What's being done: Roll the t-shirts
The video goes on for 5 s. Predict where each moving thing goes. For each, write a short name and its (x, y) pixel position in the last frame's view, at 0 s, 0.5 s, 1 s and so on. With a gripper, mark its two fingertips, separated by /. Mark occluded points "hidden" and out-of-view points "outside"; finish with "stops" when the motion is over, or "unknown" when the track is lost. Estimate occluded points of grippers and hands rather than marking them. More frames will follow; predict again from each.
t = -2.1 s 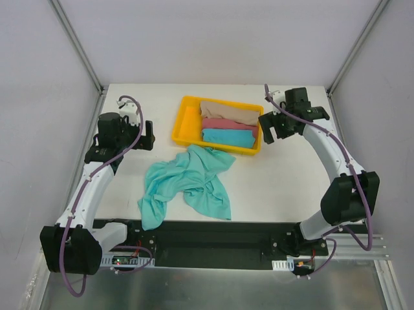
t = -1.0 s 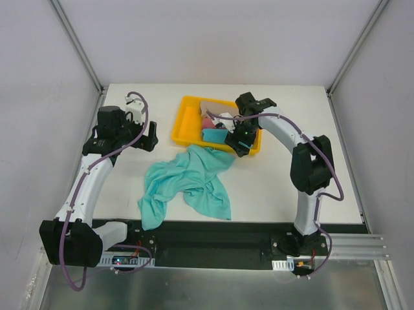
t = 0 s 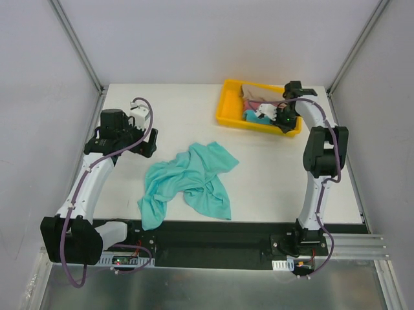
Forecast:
turquoise t-shirt: (187, 183) (187, 183) (187, 183) (187, 183) (187, 183) (187, 183) (186, 168) (189, 130) (185, 136) (223, 170) (223, 170)
yellow plastic bin: (259, 107) (293, 101) (305, 101) stops
rolled beige t-shirt: (270, 96) (298, 89) (310, 90) (312, 90) (312, 90) (312, 90) (312, 90) (312, 90) hidden hidden (312, 90)
rolled pink t-shirt: (271, 108) (302, 101) (313, 101) hidden (316, 101) (316, 101) (316, 101) (316, 101) hidden hidden (316, 101)
rolled blue t-shirt: (269, 119) (302, 111) (314, 112) (317, 112) (317, 112) (317, 112) (317, 112) (317, 112) hidden (317, 112) (317, 112)
robot's left gripper: (135, 137)/(155, 147) (131, 145)/(151, 158) (130, 144)/(149, 158) (149, 152)/(164, 168) (141, 164)/(157, 175) (145, 175)/(157, 181) (148, 148)/(148, 148) (143, 101)/(143, 102) (149, 88)/(153, 92) (152, 101)/(165, 105) (127, 130)/(148, 136)
robot's right gripper: (285, 131)/(286, 130) (323, 121)/(323, 120) (337, 124)/(338, 119) (308, 116)/(310, 97) (238, 161)/(237, 145) (216, 180)/(213, 169) (215, 139)/(215, 139) (238, 96)/(239, 96) (260, 112)/(260, 112) (272, 113)/(284, 111) (234, 171)/(237, 158)

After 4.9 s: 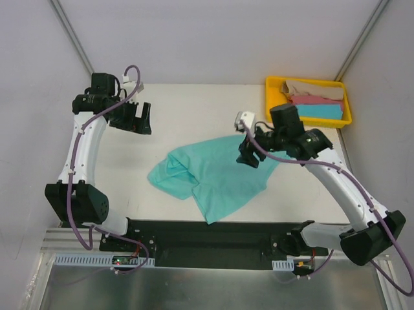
turquoise t-shirt: (223, 170) (223, 170) (223, 170) (223, 170) (223, 170) (224, 163) (226, 159) (226, 158) (226, 158) (227, 158) (214, 125)
robot's left gripper: (130, 126)/(150, 132) (119, 140)/(142, 144) (118, 149)/(141, 151) (119, 153)/(142, 155) (121, 153)/(143, 155) (124, 153)/(145, 157) (138, 168)/(150, 171) (144, 173)/(153, 176) (149, 179)/(155, 180) (153, 180)/(154, 180) (131, 106)/(132, 106)
robot's right gripper: (237, 160)/(242, 145) (232, 219)/(226, 206) (213, 224)/(207, 216) (214, 225)/(208, 218) (208, 219)/(207, 218) (210, 156)/(210, 156) (255, 114)/(255, 114) (252, 115)/(252, 115) (252, 113)/(252, 113) (252, 113)/(252, 113) (275, 66)/(276, 66)

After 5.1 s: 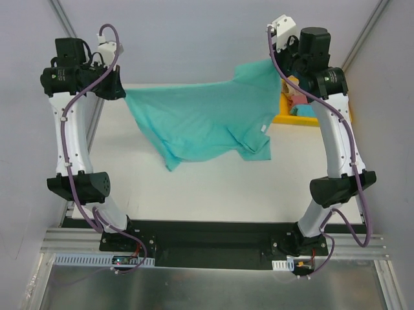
turquoise t-shirt: (210, 116) (209, 108) (206, 132) (203, 164) (204, 174) (204, 161) (203, 161) (203, 166) (202, 173) stops
robot's left gripper: (125, 94)/(126, 94) (110, 90)/(111, 90) (72, 106)/(75, 107) (89, 100)/(91, 101) (131, 122)/(132, 122) (137, 113)/(138, 114) (140, 114)/(141, 115) (138, 119)/(139, 120) (134, 130)/(135, 130) (133, 149)/(133, 150) (132, 140)/(136, 144)
robot's right gripper: (278, 59)/(279, 59) (300, 45)/(300, 45) (352, 76)/(352, 75) (313, 69)/(314, 69) (251, 96)/(251, 95) (245, 91)/(245, 91) (248, 94)/(248, 94) (248, 118)/(248, 118) (250, 135)/(250, 135) (248, 155)/(248, 155) (252, 144)/(255, 138)

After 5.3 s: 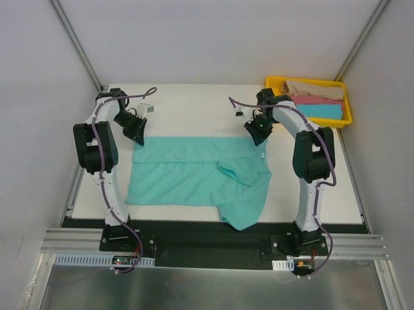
turquoise t-shirt: (202, 176) (200, 161) (199, 156) (198, 153) stops
robot's left gripper: (142, 144)/(143, 144) (140, 133)/(141, 134) (137, 113)/(145, 116) (139, 138)/(152, 141) (138, 154)/(148, 155) (141, 160)/(151, 162) (140, 169)/(151, 172) (140, 171)/(151, 175) (140, 165)/(151, 169) (141, 168)/(152, 172) (140, 173)/(151, 175)
robot's right gripper: (256, 144)/(258, 143) (256, 128)/(257, 127) (252, 113)/(256, 108) (257, 178)/(255, 165) (240, 190)/(235, 182) (219, 182)/(218, 180) (215, 188)/(214, 188) (210, 189)/(209, 188) (217, 166)/(221, 150) (246, 209)/(243, 199) (241, 214)/(238, 207)

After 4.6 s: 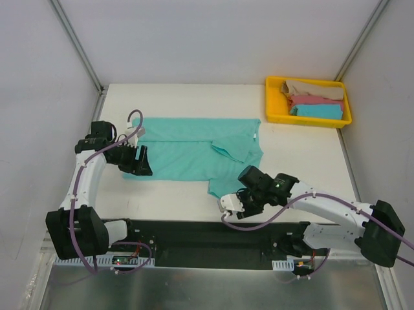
turquoise t-shirt: (196, 154) (196, 154) (196, 153) (196, 152) (196, 152) (197, 152) (197, 152) (197, 152) (199, 146) (198, 143) (198, 139)
robot's left gripper: (140, 169)/(152, 172) (139, 173)/(151, 175) (130, 173)/(143, 175) (125, 178)/(137, 177) (121, 174)/(130, 173) (122, 177)/(130, 177) (128, 180)/(128, 180) (133, 177)/(134, 177) (132, 155)/(132, 155) (131, 146)/(132, 146) (129, 140)/(135, 137)
robot's right gripper: (245, 212)/(242, 203) (241, 213)/(238, 207) (238, 206)/(238, 206) (240, 196)/(240, 196) (242, 196)/(242, 196) (241, 195)/(241, 195) (245, 195)/(245, 195) (253, 183)/(253, 183) (252, 147)/(252, 146) (247, 126)/(247, 126) (242, 111)/(243, 109)

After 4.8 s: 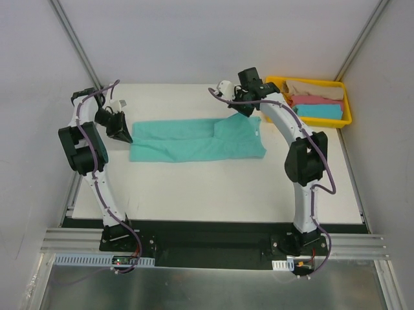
turquoise t-shirt: (198, 139) (197, 139) (197, 139) (197, 140) (195, 141) (194, 141) (194, 141) (193, 145) (190, 146) stops
robot's left gripper: (131, 142)/(132, 141) (130, 136)/(138, 135) (138, 151)/(139, 151) (136, 156)/(137, 156) (133, 174)/(134, 174) (142, 168)/(150, 174) (140, 174)/(145, 181) (145, 181)/(145, 182) (157, 198)/(157, 203) (172, 183)/(172, 185) (179, 188)/(179, 189)
robot's right gripper: (242, 112)/(242, 112) (248, 125)/(256, 116) (261, 148)/(265, 144) (257, 145)/(258, 143) (251, 133)/(252, 131) (243, 110)/(248, 103) (248, 119)/(255, 112) (243, 123)/(244, 121) (231, 124)/(231, 124) (224, 104)/(227, 98) (234, 107)/(234, 107)

